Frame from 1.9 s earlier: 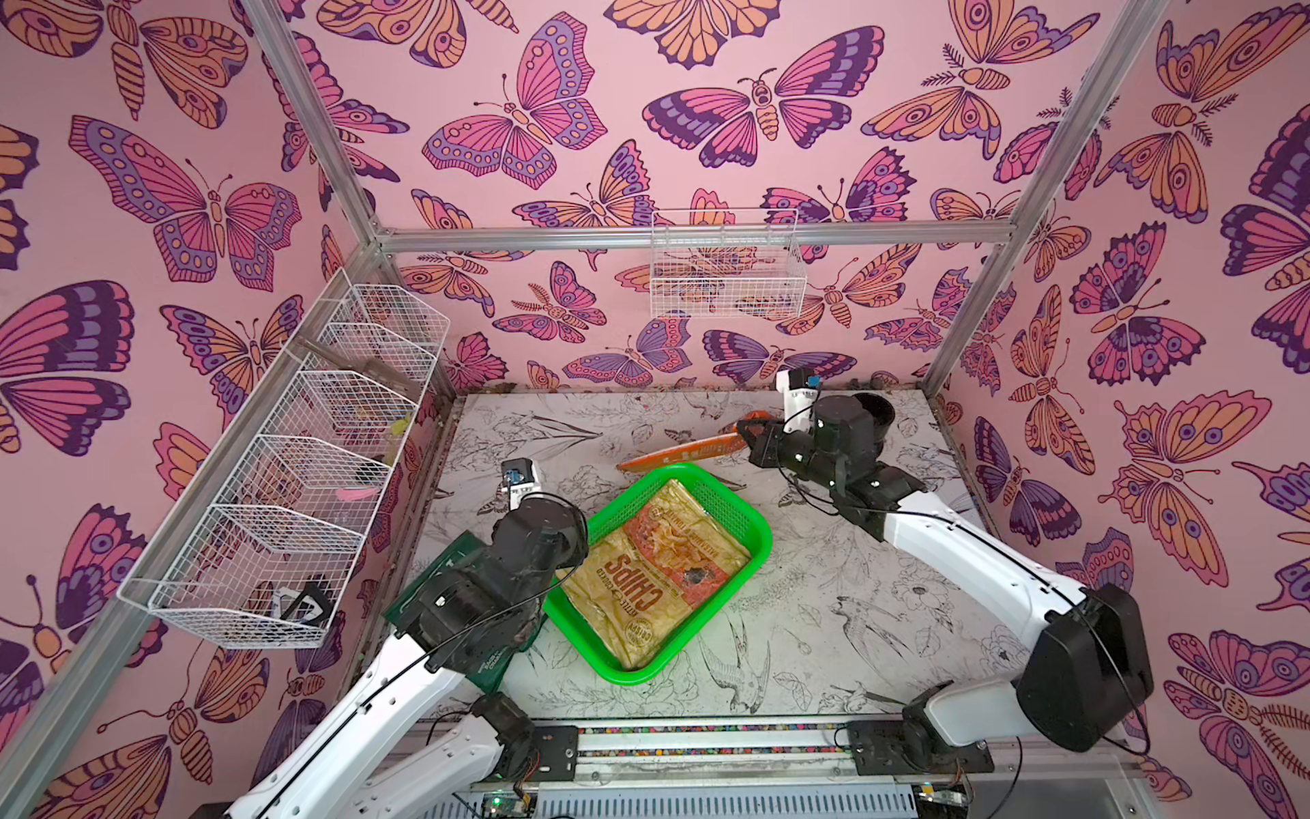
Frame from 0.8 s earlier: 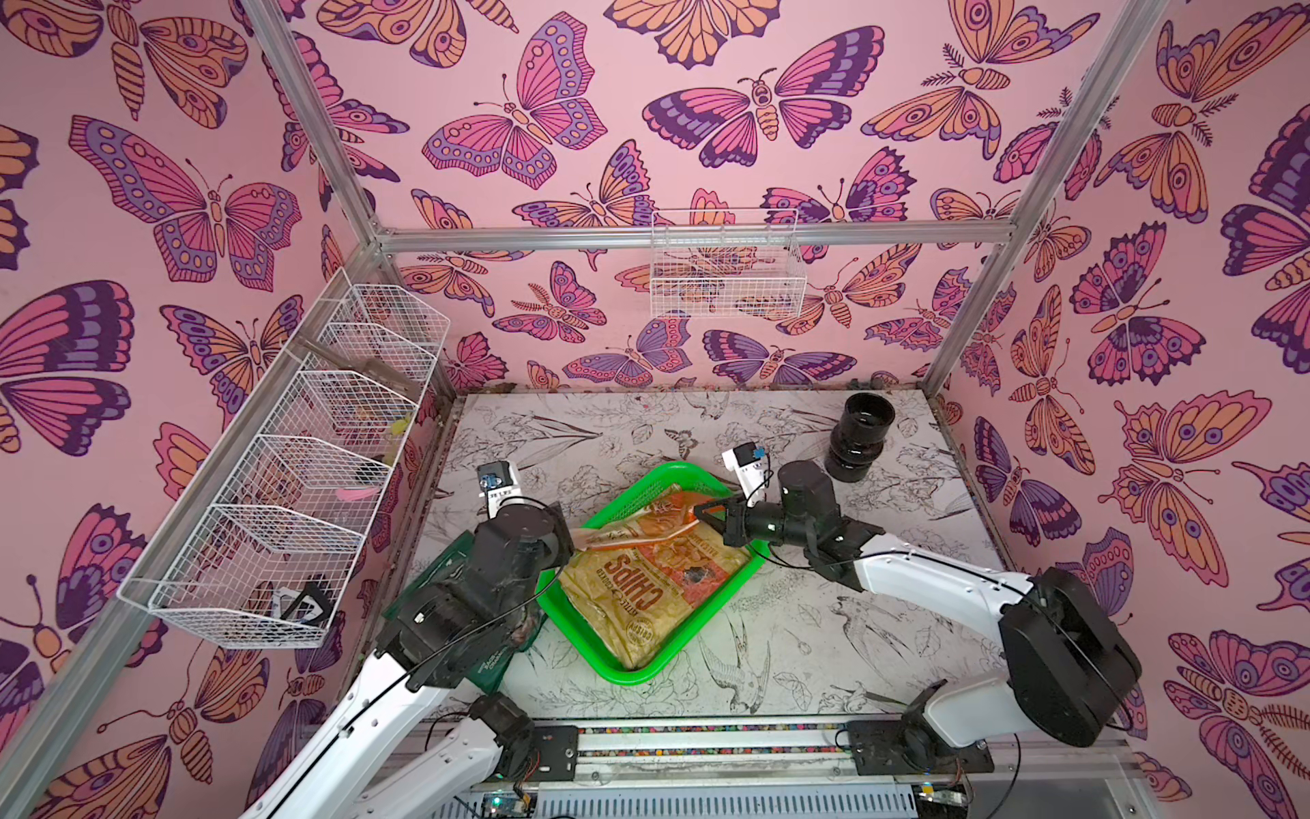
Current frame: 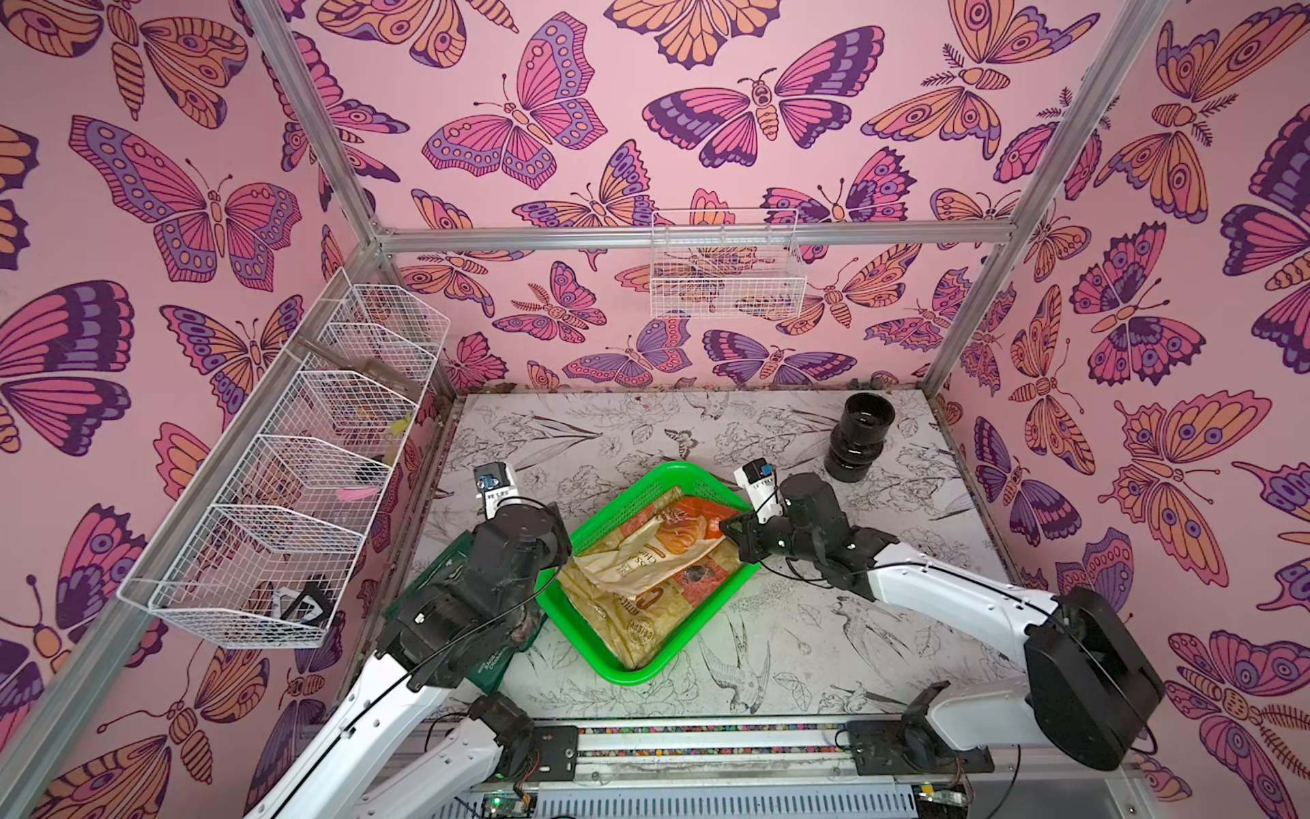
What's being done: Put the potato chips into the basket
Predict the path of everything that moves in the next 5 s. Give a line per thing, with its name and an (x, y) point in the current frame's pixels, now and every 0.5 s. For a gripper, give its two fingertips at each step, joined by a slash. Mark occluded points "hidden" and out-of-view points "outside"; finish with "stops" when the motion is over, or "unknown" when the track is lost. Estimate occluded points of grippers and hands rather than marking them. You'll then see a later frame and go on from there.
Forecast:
orange and cream chip bag: (661, 541) (657, 532) (653, 543) (656, 559) stops
robot's left gripper: (514, 516)/(555, 506) (511, 520)/(552, 509) (509, 521)/(550, 510) (513, 517)/(553, 505) (511, 521)/(550, 508) (510, 521)/(550, 508) (511, 523)/(550, 508) (478, 558)/(512, 524) (470, 623)/(483, 578) (465, 655)/(472, 609) (470, 665)/(473, 623)
robot's right gripper: (721, 526)/(722, 526) (695, 503)/(696, 503) (705, 526)/(718, 517) (722, 530)/(749, 513) (695, 567)/(723, 550) (679, 556)/(707, 538) (647, 611)/(667, 583) (648, 586)/(670, 559) (658, 558)/(684, 533) (663, 549)/(690, 526) (674, 555)/(701, 532)

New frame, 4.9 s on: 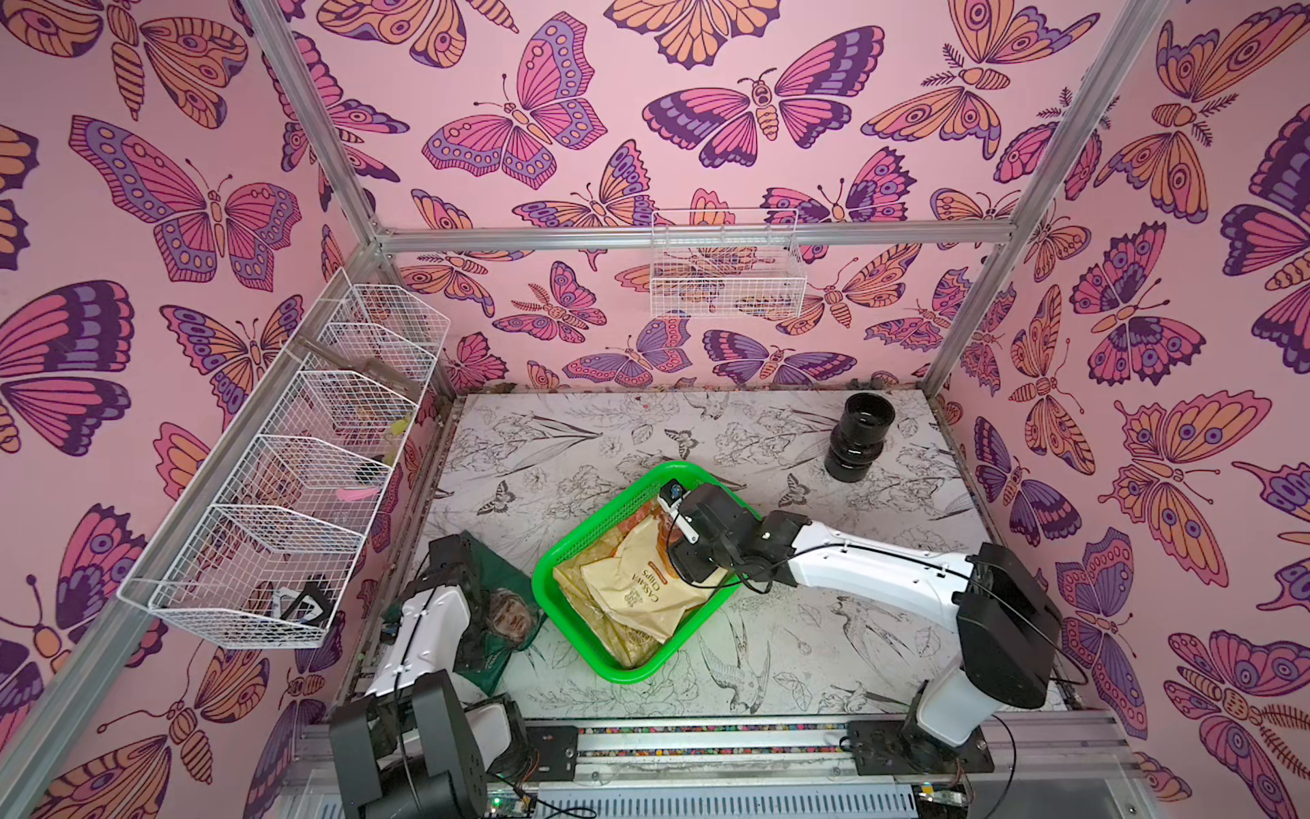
dark green REAL chip bag: (467, 610) (471, 602) (473, 600) (473, 600) (471, 595) (473, 580) (494, 526) (559, 512) (642, 567) (649, 581) (647, 581)
robot's left gripper: (468, 666)/(472, 622) (490, 642)/(492, 631) (494, 644)/(497, 611) (493, 640)/(493, 635) (492, 614)/(492, 610) (490, 571)/(491, 567) (511, 522)/(514, 519) (571, 505)/(575, 506) (652, 556)/(655, 557) (607, 565)/(614, 568) (593, 547)/(623, 554)
robot's right gripper: (671, 554)/(698, 531) (682, 548)/(710, 527) (682, 546)/(710, 526) (680, 545)/(708, 526) (678, 539)/(706, 520) (683, 532)/(711, 514) (694, 520)/(723, 501) (758, 486)/(789, 481) (770, 477)/(802, 474) (743, 491)/(771, 486) (675, 551)/(699, 536)

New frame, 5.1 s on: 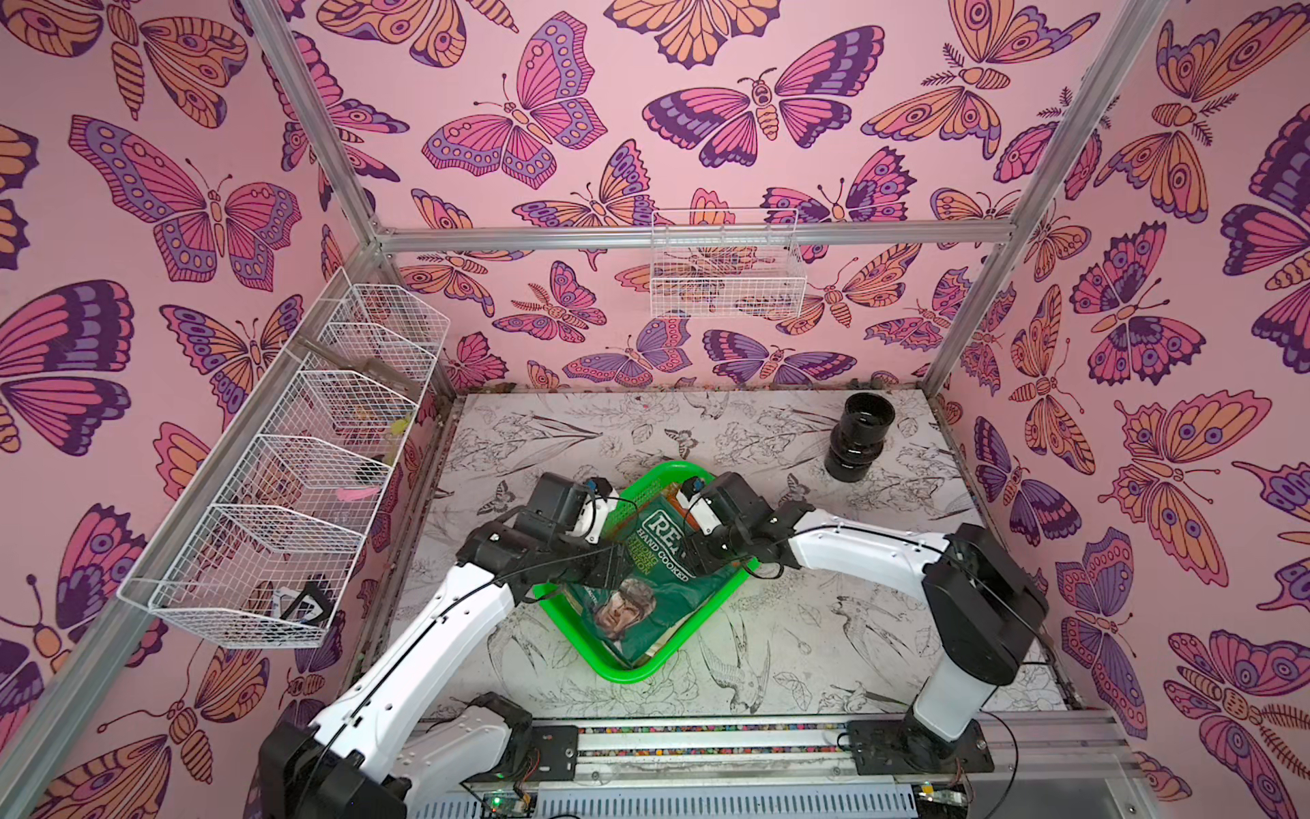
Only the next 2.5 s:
robot's left gripper: (605, 562)/(633, 567) (606, 584)/(629, 581) (470, 496)/(530, 476) (435, 554)/(483, 524) (490, 518)/(537, 506) (490, 514)/(538, 502)
robot's right gripper: (678, 558)/(702, 545) (696, 538)/(722, 530) (868, 460)/(901, 478) (911, 501)/(950, 518) (888, 499)/(926, 508) (870, 497)/(922, 505)

